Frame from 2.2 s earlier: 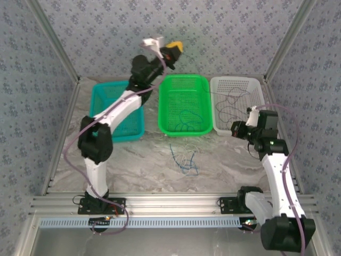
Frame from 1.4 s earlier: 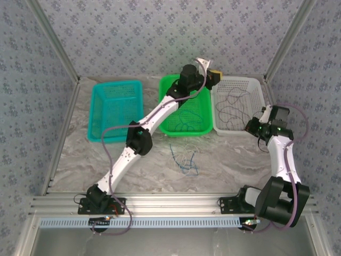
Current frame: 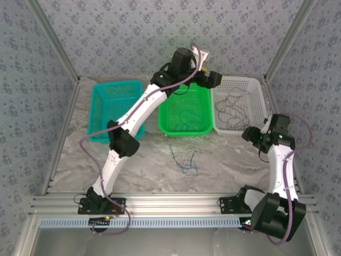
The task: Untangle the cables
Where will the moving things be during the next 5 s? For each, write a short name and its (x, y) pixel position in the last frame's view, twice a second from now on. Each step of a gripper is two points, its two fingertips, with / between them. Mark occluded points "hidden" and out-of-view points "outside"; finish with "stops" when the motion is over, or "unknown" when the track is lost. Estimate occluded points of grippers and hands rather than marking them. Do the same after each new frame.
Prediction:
robot's left gripper: (206, 72)/(221, 77) (179, 87)/(193, 92) (172, 95)/(186, 101) (170, 104)/(183, 107) (170, 103)/(184, 106) (171, 103)/(184, 106) (170, 105)/(183, 108) (168, 104)/(182, 107) (167, 105)/(181, 107) (166, 106)/(179, 108) (164, 105)/(178, 107)
robot's right gripper: (245, 135)/(257, 142) (244, 137)/(257, 143) (245, 136)/(260, 140) (247, 136)/(260, 146) (250, 136)/(260, 148) (249, 129)/(256, 138) (250, 121)/(255, 127) (247, 109)/(254, 116) (237, 122)/(247, 130) (230, 110)/(239, 117) (229, 101)/(238, 109)

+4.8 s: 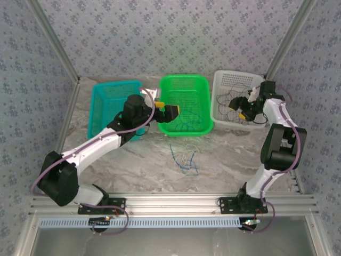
white cable: (186, 155) (186, 155) (186, 155) (186, 155) (186, 155) (186, 155) (186, 154) (187, 149) (185, 146) (184, 144) (180, 140)
robot's left gripper: (164, 104)/(178, 107) (164, 105)/(178, 108) (160, 107)/(175, 109) (150, 116)/(166, 118) (165, 149)/(176, 154) (171, 163)/(181, 166) (180, 162)/(182, 163) (183, 149)/(183, 149) (180, 144)/(180, 144) (183, 139)/(183, 139) (175, 132)/(175, 132)
robot's right gripper: (229, 107)/(238, 115) (225, 98)/(236, 105) (227, 98)/(241, 103) (202, 127)/(215, 127) (198, 131)/(211, 131) (198, 132)/(211, 133) (199, 133)/(213, 134) (194, 139)/(210, 136) (187, 142)/(202, 136) (179, 139)/(195, 134) (185, 140)/(199, 138)

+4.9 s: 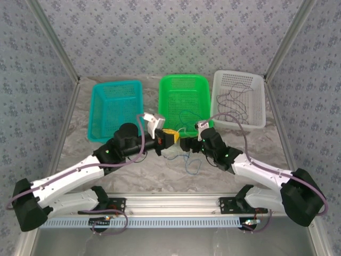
white cable: (181, 142) (176, 133) (170, 135) (167, 135) (167, 133) (167, 131) (163, 128) (153, 121) (138, 112) (123, 102) (117, 111)
white cable: (184, 159) (183, 159) (183, 157) (182, 156) (182, 156) (181, 155) (181, 154) (183, 154) (186, 154) (189, 154) (190, 154)
blue cable: (181, 157) (183, 159) (176, 160) (173, 159) (173, 156) (172, 154) (174, 153) (178, 155) (184, 158) (189, 160) (191, 162)
blue cable: (192, 165) (192, 168) (180, 168) (175, 166) (175, 164) (174, 161) (175, 160) (177, 159) (179, 159) (181, 159) (182, 158)
robot's left gripper: (178, 134)/(178, 134) (164, 127)/(164, 127) (157, 123)/(157, 123) (159, 121)/(159, 121) (160, 121)/(160, 121) (158, 118)/(158, 118) (157, 118)/(157, 118) (132, 103)/(132, 103) (129, 103)/(129, 103) (119, 94)/(119, 94) (108, 95)/(108, 95)
robot's right gripper: (182, 139)/(197, 136) (194, 145)/(207, 144) (198, 147)/(211, 147) (184, 149)/(198, 145) (178, 158)/(192, 151) (166, 161)/(180, 153) (166, 151)/(171, 148) (185, 161)/(186, 161) (196, 158)/(204, 157) (199, 159)/(205, 158) (199, 159)/(204, 159)

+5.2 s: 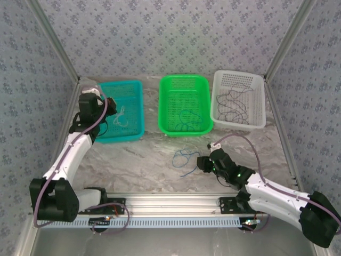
white cable: (190, 154) (190, 154) (190, 154) (190, 154) (190, 154) (189, 154) (189, 154) (188, 154) (189, 156) (189, 160) (188, 165)
blue cable: (191, 162) (191, 162) (191, 162) (195, 159) (196, 156) (198, 153) (198, 152) (196, 153) (198, 152) (202, 150) (207, 148)
blue cable: (182, 158) (182, 158) (182, 158) (181, 159) (183, 158) (186, 157) (188, 157) (186, 156) (186, 157) (187, 160) (187, 166)
robot's left gripper: (112, 101)/(112, 101) (107, 113)/(122, 105) (124, 117)/(142, 116) (124, 122)/(143, 121) (137, 121)/(154, 123) (162, 132)/(172, 136) (172, 132)/(181, 136) (174, 132)/(183, 137) (187, 142)/(194, 148) (192, 145)/(193, 147) (186, 146)/(189, 149)
robot's right gripper: (198, 158)/(204, 158) (198, 157)/(206, 157) (199, 160)/(206, 160) (201, 155)/(202, 155) (210, 149)/(211, 149) (209, 149)/(209, 149) (209, 142)/(209, 142) (203, 143)/(204, 143) (202, 145)/(203, 144) (209, 142)/(210, 142) (217, 143)/(218, 142)

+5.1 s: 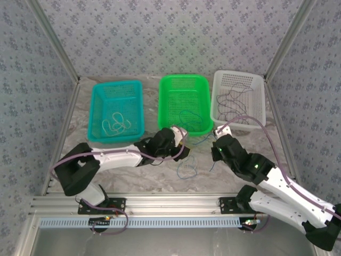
white cable: (188, 166) (188, 166) (188, 166) (188, 166) (188, 166) (188, 166) (188, 166) (188, 166) (188, 166) (187, 165) (186, 159)
blue cable: (208, 147) (200, 142) (193, 142) (186, 144) (181, 146) (183, 141) (195, 126) (191, 121) (188, 117) stops
robot's left gripper: (184, 145)/(189, 149) (182, 136)/(189, 141) (181, 131)/(184, 133) (182, 127)/(182, 127) (181, 116)/(181, 116) (176, 112)/(180, 114) (154, 110)/(170, 116) (147, 136)/(163, 139) (154, 149)/(167, 152) (163, 153)/(173, 156) (173, 154)/(175, 155)
robot's right gripper: (216, 141)/(217, 141) (205, 135)/(206, 135) (198, 134)/(199, 134) (194, 141)/(194, 141) (175, 151)/(176, 151) (183, 147)/(183, 147) (200, 116)/(200, 116) (193, 104)/(193, 104) (188, 105)/(198, 104) (193, 108)/(206, 107) (200, 114)/(213, 114)

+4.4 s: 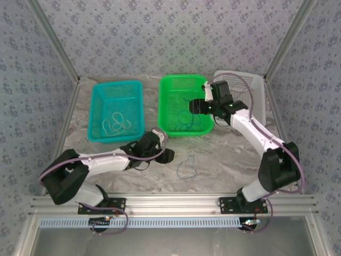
white cable: (188, 166) (186, 160) (184, 154) (182, 148) (178, 139) (171, 130) (170, 129) (171, 130) (171, 130) (171, 130) (161, 122)
blue cable: (187, 167) (187, 165) (188, 163) (188, 159) (190, 155) (193, 153) (194, 153) (194, 153) (193, 154) (192, 155) (192, 158)
robot's left gripper: (162, 151)/(173, 154) (171, 155)/(176, 157) (176, 145)/(176, 145) (178, 140)/(178, 140) (172, 132)/(172, 132) (158, 122)/(158, 122) (158, 121)/(158, 121) (159, 120)/(159, 121) (159, 119)/(160, 119) (161, 119)/(161, 119) (153, 112)/(153, 112)
robot's right gripper: (191, 106)/(203, 105) (199, 113)/(212, 113) (188, 139)/(202, 135) (179, 145)/(194, 139) (183, 145)/(198, 142) (188, 150)/(202, 149) (187, 152)/(202, 149) (188, 158)/(202, 152) (183, 160)/(195, 151) (176, 158)/(188, 148) (179, 155)/(179, 154)

